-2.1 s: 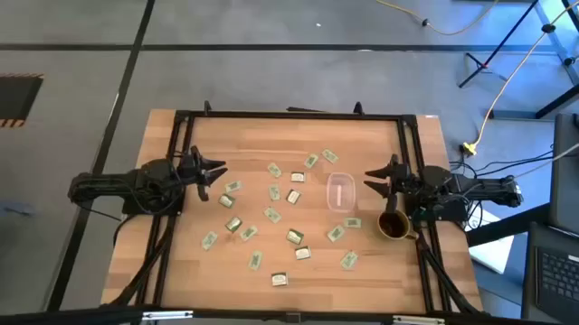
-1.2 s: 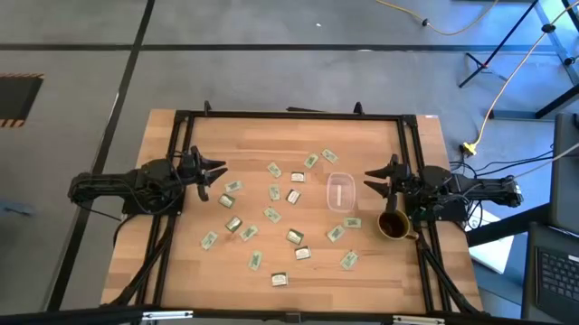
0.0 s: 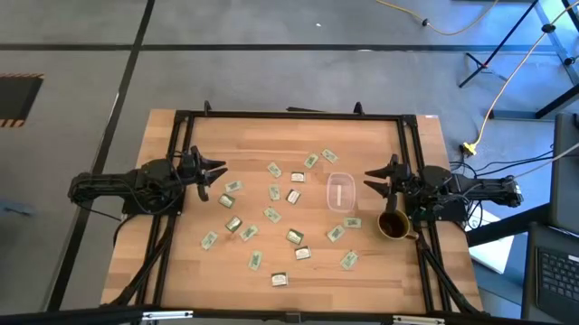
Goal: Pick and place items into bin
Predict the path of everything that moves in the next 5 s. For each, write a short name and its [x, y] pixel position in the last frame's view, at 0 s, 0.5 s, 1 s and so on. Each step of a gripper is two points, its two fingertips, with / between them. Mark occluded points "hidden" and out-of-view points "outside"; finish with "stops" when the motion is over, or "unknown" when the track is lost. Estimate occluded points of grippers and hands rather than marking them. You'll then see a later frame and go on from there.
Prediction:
robot's right gripper: [363, 182]/[365, 174] [364, 180]/[365, 171] [366, 178]/[367, 169] [365, 164]/[366, 153] [359, 209]/[358, 199] [354, 228]/[354, 218] [357, 221]/[360, 212] [355, 225]/[358, 217] stops

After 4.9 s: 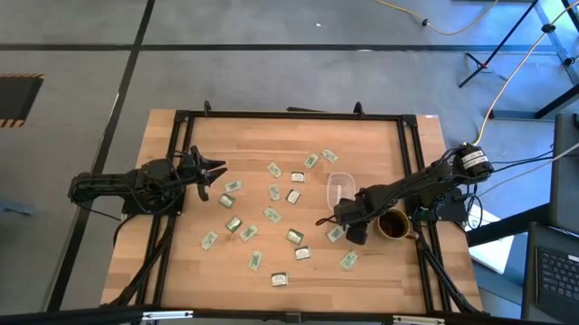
small green packet: hidden hidden hidden [339, 210] hidden hidden hidden [339, 197] stops
robot's right gripper: [356, 224]/[358, 218] [356, 224]/[357, 222] [354, 223]/[355, 222] [343, 197]/[343, 195] [346, 195]/[347, 194] [346, 197]/[347, 194] [343, 202]/[344, 197] [335, 231]/[334, 225] [335, 244]/[333, 236] [339, 248]/[334, 236] [336, 242]/[331, 230]

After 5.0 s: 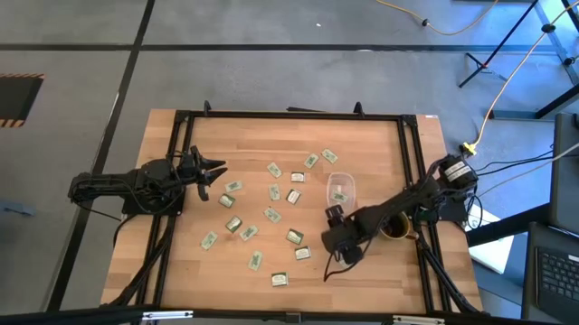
robot's right gripper: [336, 242]/[331, 230] [337, 243]/[333, 231] [337, 241]/[334, 233] [337, 240]/[334, 233] [337, 240]/[334, 233] [336, 240]/[333, 232] [338, 237]/[335, 229] [335, 237]/[332, 229] [339, 238]/[337, 231] [339, 236]/[338, 233] [338, 217]/[337, 214]

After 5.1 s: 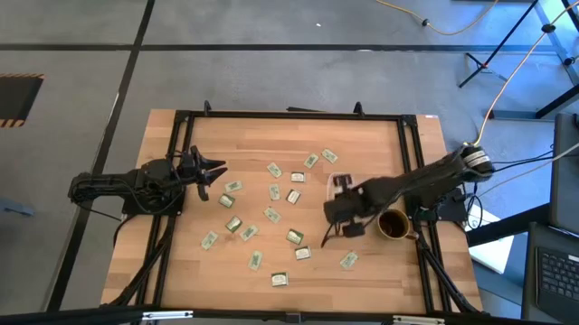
robot's right gripper: [337, 207]/[337, 204] [342, 195]/[342, 192] [342, 194]/[342, 190] [334, 212]/[333, 203] [345, 253]/[341, 244] [345, 263]/[341, 254] [344, 265]/[341, 260] [343, 262]/[343, 262] [340, 221]/[340, 221] [338, 192]/[338, 192] [337, 192]/[337, 191]

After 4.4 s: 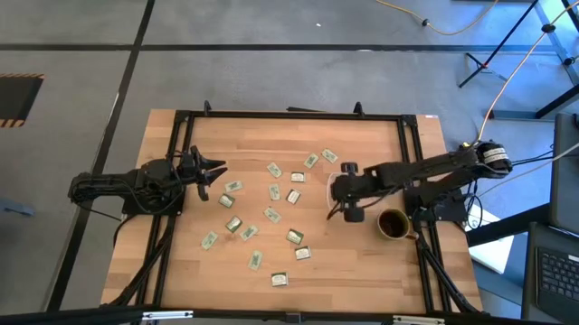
robot's right gripper: [338, 194]/[338, 194] [337, 192]/[337, 191] [335, 192]/[335, 187] [337, 160]/[339, 154] [338, 158]/[339, 153] [336, 161]/[337, 156] [336, 160]/[337, 159] [337, 155]/[337, 155] [343, 188]/[343, 188] [344, 197]/[344, 197] [345, 197]/[345, 195]

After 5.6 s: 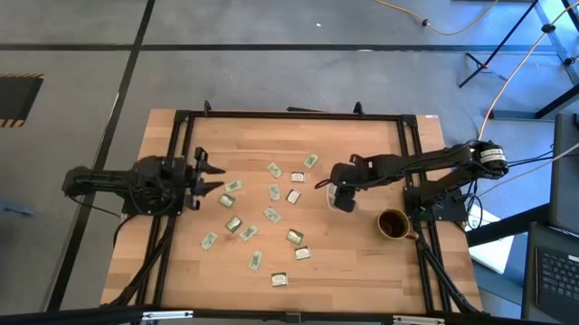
small green packet: [209, 240] [209, 240] hidden hidden hidden hidden hidden hidden [289, 175] [294, 171] [296, 171]
robot's left gripper: [226, 173]/[225, 183] [234, 200]/[232, 208] [219, 228]/[217, 235] [216, 233]/[216, 238] [214, 238]/[214, 241] [214, 238]/[214, 239] [229, 232]/[229, 232] [272, 196]/[272, 197] [293, 175]/[293, 175] [296, 171]/[296, 172] [298, 172]/[298, 172]
robot's right gripper: [338, 189]/[341, 181] [335, 188]/[338, 180] [335, 188]/[339, 180] [334, 188]/[337, 180] [334, 188]/[337, 180] [334, 188]/[337, 180] [331, 188]/[334, 180] [299, 197]/[298, 187] [296, 187]/[297, 177] [295, 182]/[297, 172] [293, 176]/[296, 168]

